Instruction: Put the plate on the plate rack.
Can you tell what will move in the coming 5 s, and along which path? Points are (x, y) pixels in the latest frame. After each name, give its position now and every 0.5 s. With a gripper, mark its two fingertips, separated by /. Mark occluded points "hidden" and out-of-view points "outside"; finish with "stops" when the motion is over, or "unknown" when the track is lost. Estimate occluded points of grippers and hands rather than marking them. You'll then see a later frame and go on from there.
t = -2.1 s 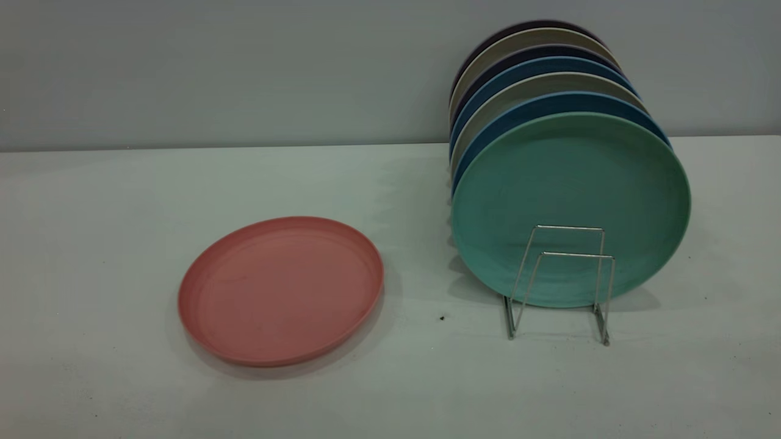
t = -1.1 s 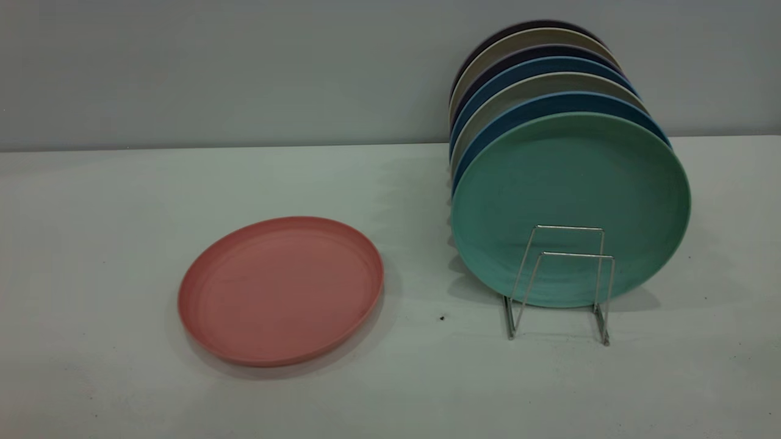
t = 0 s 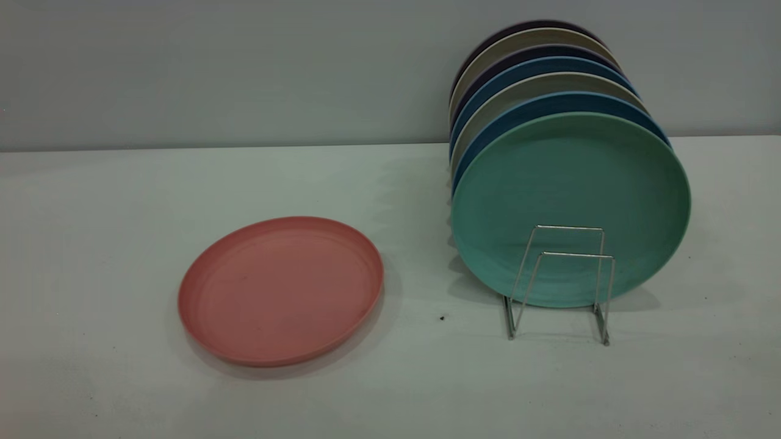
pink plate: (281, 290) (281, 290) (281, 290) (281, 290) (281, 290) (281, 290) (285, 290) (304, 289) (297, 257) (360, 118) (416, 184)
robot's left gripper: outside outside outside (18, 165)/(48, 144) (92, 259)/(122, 242) (154, 269)/(184, 256) (173, 295)/(203, 282) (217, 305)/(225, 302) (211, 238)/(212, 237) (265, 110)/(266, 109) (337, 155)/(338, 155)
robot's right gripper: outside outside outside outside outside outside outside outside outside outside (656, 148)/(672, 158)

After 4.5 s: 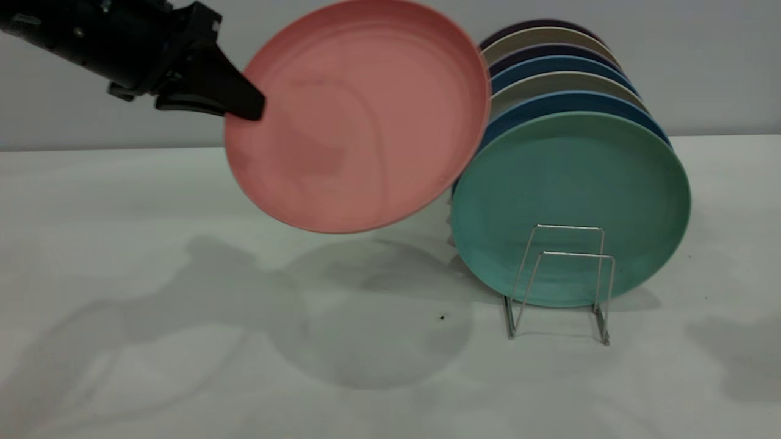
pink plate: (358, 116) (414, 181) (458, 233) (464, 241) (470, 250) (476, 251) (498, 249) (529, 264) (585, 286) (609, 200) (628, 107)
robot's left gripper: (262, 110)/(263, 109) (336, 153)/(337, 152) (352, 192)/(353, 192) (372, 195)/(374, 195) (363, 201)/(364, 201) (365, 202)/(366, 202) (382, 198)/(383, 198) (396, 204)/(398, 204) (310, 213)/(340, 209) (286, 180)/(322, 173) (283, 180)/(318, 175)
robot's right gripper: outside (659, 144)/(674, 154) (620, 182)/(641, 192) (577, 218)/(599, 227) (595, 225)/(619, 230) (601, 229)/(626, 232) (565, 229)/(587, 236) (569, 257)/(577, 259) (632, 269)/(642, 266) (666, 183)/(669, 172) (685, 51)/(688, 36)

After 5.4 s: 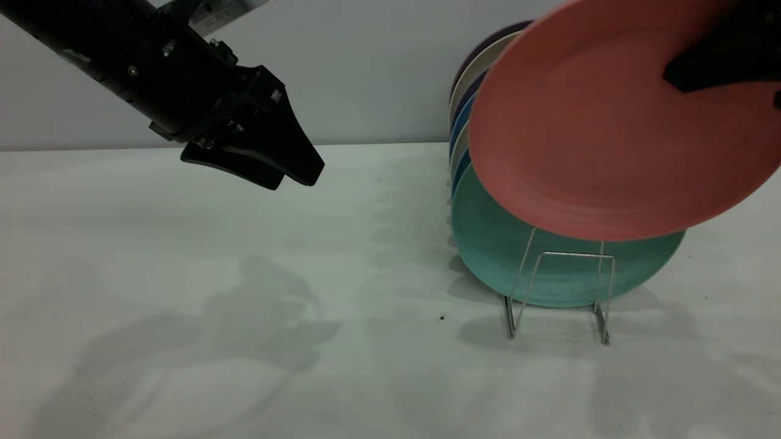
pink plate: (632, 113) (627, 109) (621, 109) (609, 126) (597, 166) (583, 207) (573, 228) (567, 242) (575, 240) stops
robot's left gripper: (282, 179)/(317, 174) (281, 177)/(317, 172) (281, 177)/(317, 172) (281, 177)/(317, 172) (281, 176)/(316, 172) (281, 176)/(316, 172) (281, 176)/(316, 172) (282, 176)/(315, 172) (282, 176)/(315, 172) (280, 170)/(313, 166) outside
robot's right gripper: (677, 80)/(679, 65) (666, 76)/(668, 62) (660, 74)/(663, 60) (647, 100)/(649, 87) (630, 143)/(633, 131) (617, 182)/(619, 171) (604, 198)/(607, 185) (602, 206)/(610, 169) (606, 171)/(615, 132) (637, 145)/(646, 107) outside

